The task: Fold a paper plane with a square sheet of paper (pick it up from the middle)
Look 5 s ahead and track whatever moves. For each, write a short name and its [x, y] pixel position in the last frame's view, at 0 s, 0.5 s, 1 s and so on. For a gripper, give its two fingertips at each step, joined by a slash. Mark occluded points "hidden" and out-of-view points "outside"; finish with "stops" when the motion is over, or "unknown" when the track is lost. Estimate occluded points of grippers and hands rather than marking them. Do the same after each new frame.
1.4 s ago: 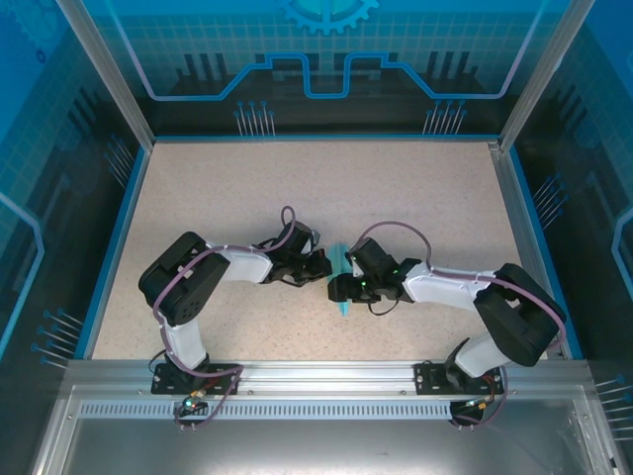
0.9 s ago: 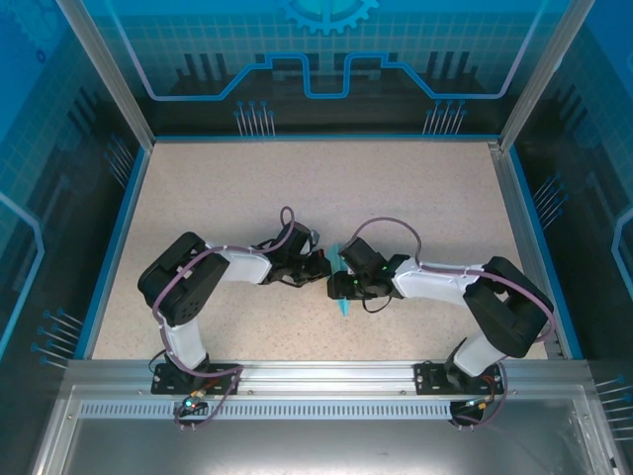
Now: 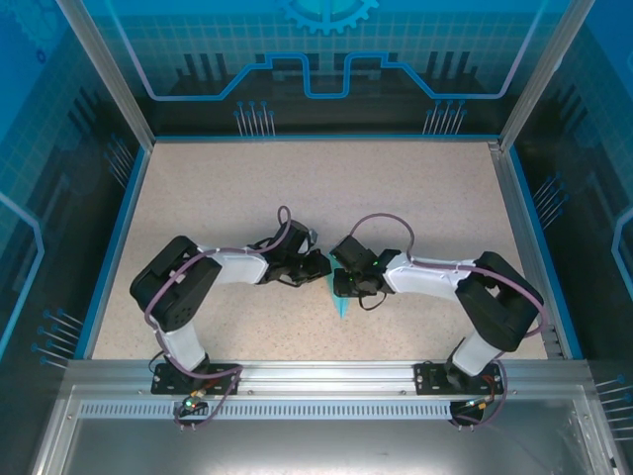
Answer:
light blue paper plane: [340, 278] [342, 278] [343, 278] [344, 270] [345, 239] [344, 231] stops
robot's left gripper: [327, 272]/[330, 271] [292, 260]/[310, 252] [267, 266]/[297, 254] [263, 268]/[294, 256] [255, 267]/[286, 255] [253, 269]/[284, 256] [242, 254]/[275, 241] [188, 239]/[222, 224] [186, 241]/[220, 233] [201, 229]/[233, 226] [204, 226]/[236, 223]
robot's right gripper: [340, 287]/[346, 287] [346, 282]/[349, 282] [346, 287]/[351, 287] [348, 285]/[349, 285] [351, 239]/[352, 238] [344, 243]/[348, 243] [336, 224]/[360, 224] [414, 212]/[450, 220] [423, 230]/[459, 232] [423, 220]/[458, 221] [416, 221]/[449, 219]

